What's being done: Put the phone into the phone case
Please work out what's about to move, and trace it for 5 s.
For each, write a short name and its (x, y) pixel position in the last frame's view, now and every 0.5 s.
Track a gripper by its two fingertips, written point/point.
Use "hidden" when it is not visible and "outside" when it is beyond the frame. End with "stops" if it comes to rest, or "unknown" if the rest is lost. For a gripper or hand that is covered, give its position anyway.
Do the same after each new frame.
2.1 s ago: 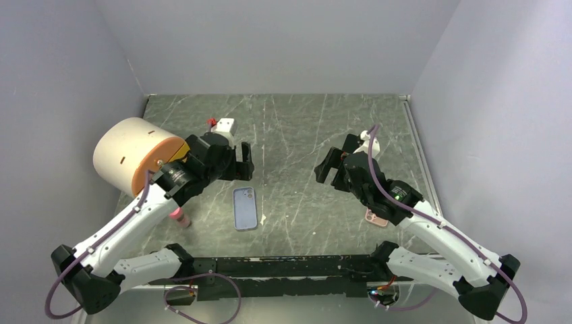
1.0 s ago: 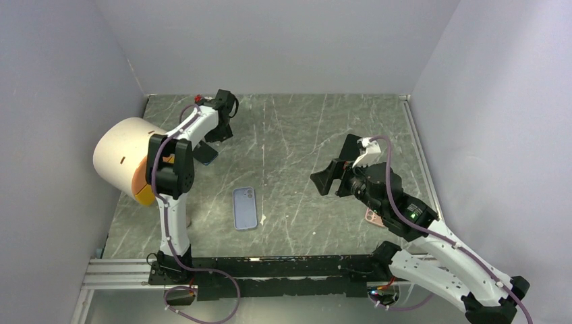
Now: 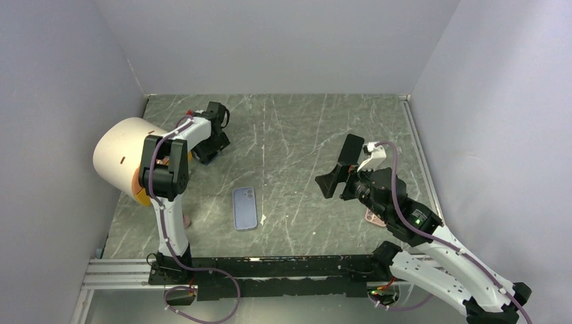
black phone with blue edges: (205, 153) (205, 153) (205, 153) (205, 153) (205, 153) (205, 152) (205, 150) (205, 148) (205, 147) (218, 152) (244, 169)
robot's left gripper: (201, 161)/(220, 150) (203, 160)/(219, 152) (222, 157)/(238, 150) (205, 162)/(223, 152) (200, 163)/(218, 151) (199, 162)/(215, 150) (201, 160)/(216, 148) (201, 158)/(216, 145) (203, 157)/(215, 145) (217, 161)/(231, 151) (240, 181)/(258, 175)
robot's right gripper: (317, 177)/(340, 174) (318, 179)/(342, 177) (319, 179)/(343, 177) (321, 179)/(345, 177) (322, 180)/(345, 178) (324, 181)/(348, 179) (326, 182)/(350, 181) (326, 183)/(350, 182) (330, 183)/(354, 182) (331, 183)/(355, 184) (330, 184)/(354, 188)

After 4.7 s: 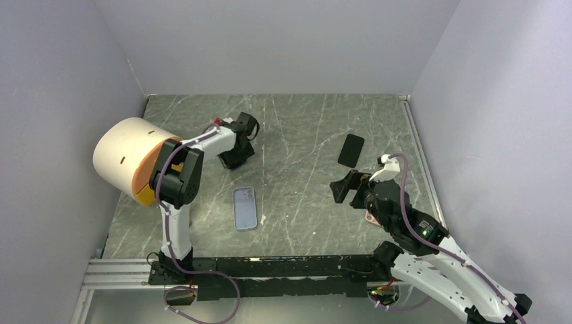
black phone with blue edges: (234, 158) (253, 177) (262, 178) (271, 178) (276, 177) (277, 178) (281, 178) (293, 176) (306, 178) (306, 187) (301, 196)
light blue phone case: (245, 208) (246, 214) (246, 215) (246, 216) (246, 216) (246, 216) (246, 216) (246, 216) (246, 216) (248, 215) (259, 212)
robot's left gripper: (229, 167)/(244, 159) (246, 187)/(264, 183) (256, 189)/(274, 186) (264, 191)/(282, 187) (268, 191)/(285, 188) (270, 192)/(287, 189) (268, 194)/(287, 190) (251, 191)/(273, 189) (224, 205)/(240, 203) (236, 211)/(238, 210) (244, 210)/(245, 210)
robot's right gripper: (332, 183)/(356, 186) (327, 184)/(351, 189) (314, 169)/(334, 175) (300, 168)/(308, 173) (287, 174)/(293, 179) (281, 175)/(284, 178) (282, 178)/(282, 178) (302, 171)/(303, 171) (311, 179)/(311, 179) (313, 186)/(313, 186) (307, 195)/(307, 195)

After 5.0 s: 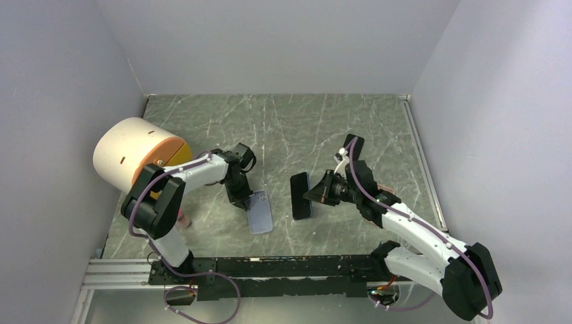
black phone with blue edges: (300, 196) (284, 199) (271, 203) (265, 207) (264, 208) (263, 208) (263, 208) stops
robot's left gripper: (247, 209)/(248, 209) (244, 196)/(253, 191) (240, 205)/(244, 203) (242, 209)/(245, 208) (249, 211)/(252, 209) (247, 210)/(250, 209) (243, 209)/(246, 207) (244, 209)/(248, 206) (248, 204)/(255, 200) (253, 207)/(260, 203) (255, 208)/(262, 204)
robot's right gripper: (305, 196)/(306, 196) (288, 200)/(288, 200) (272, 201)/(273, 201) (269, 206)/(270, 206) (267, 206)/(267, 206) (267, 207)/(267, 207) (266, 207)/(268, 207) (272, 208)/(277, 207) stops

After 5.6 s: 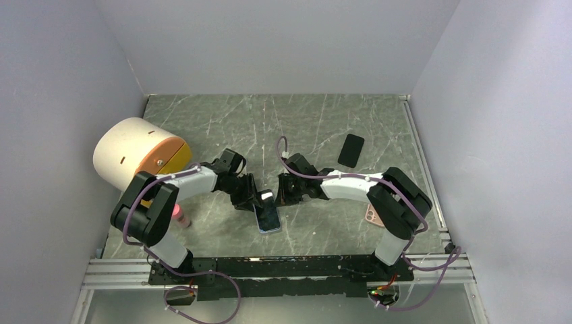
robot's left gripper: (255, 210)/(263, 207) (254, 213)/(261, 210) (254, 213)/(262, 210) (252, 217)/(263, 212) (251, 219)/(260, 215) (251, 217)/(260, 214) (249, 210)/(257, 206) (248, 206)/(255, 202) (249, 215)/(255, 211) (251, 215)/(256, 212) (248, 219)/(254, 216)
robot's right gripper: (275, 206)/(275, 206) (272, 209)/(276, 209) (278, 218)/(280, 218) (276, 220)/(276, 220) (275, 220)/(276, 220) (275, 220)/(276, 219) (271, 211)/(283, 210) (261, 216)/(278, 214) (257, 215)/(274, 214) (258, 210)/(271, 214) (255, 205)/(267, 210)

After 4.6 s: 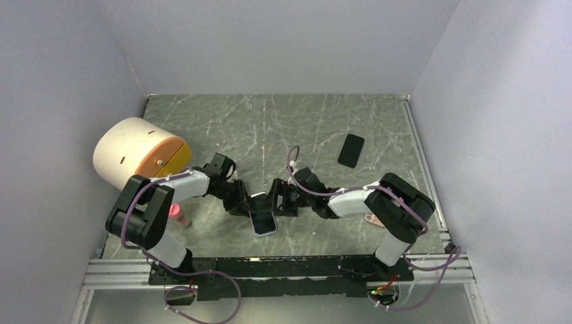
black phone with blue edges: (262, 214) (259, 216) (256, 218) (257, 218) (259, 218) (260, 214) (263, 195) (260, 192) (263, 189) (262, 190) (261, 194)
light blue phone case: (262, 215) (259, 217) (256, 218) (257, 219) (259, 219) (260, 214) (263, 195) (260, 192) (263, 189) (262, 190) (261, 194)
robot's left gripper: (250, 215)/(255, 212) (248, 219)/(254, 216) (245, 222)/(251, 218) (246, 222)/(251, 219) (248, 222)/(252, 219) (245, 218)/(256, 211) (245, 190)/(258, 183) (255, 185)/(261, 181) (262, 182)/(262, 182) (261, 180)/(261, 180) (259, 186)/(260, 186)
robot's right gripper: (258, 210)/(271, 214) (255, 205)/(266, 210) (255, 208)/(264, 214) (254, 213)/(262, 218) (258, 219)/(260, 220) (262, 215)/(263, 216) (266, 197)/(267, 197) (264, 194)/(264, 193) (268, 202)/(268, 199) (271, 207)/(272, 207) (275, 198)/(279, 197)

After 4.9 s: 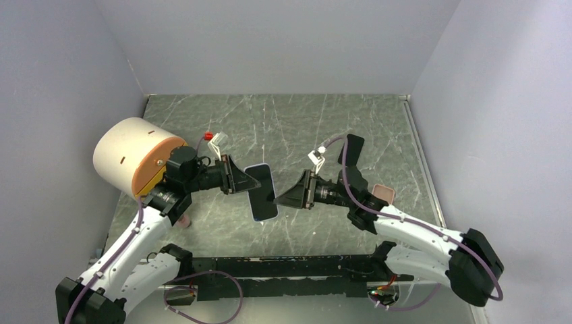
black phone with blue edges: (261, 192) (261, 206) (260, 209) (262, 208) (264, 199) (266, 188) (268, 178) (271, 172) (271, 170) stops
light blue phone case: (261, 192) (261, 206) (260, 209) (262, 208) (264, 199) (266, 188) (268, 178) (271, 172) (271, 170) stops
robot's left gripper: (260, 184)/(260, 184) (261, 199)/(261, 199) (261, 201)/(261, 202) (263, 198)/(263, 199) (261, 190)/(262, 190) (264, 175)/(264, 176) (263, 175)/(265, 176) (261, 177)/(264, 178) stops
robot's right gripper: (274, 200)/(278, 200) (268, 191)/(274, 186) (267, 194)/(269, 191) (273, 190)/(273, 190) (275, 198)/(280, 191) (273, 204)/(274, 198) (271, 199)/(272, 198) (273, 189)/(273, 189) stops

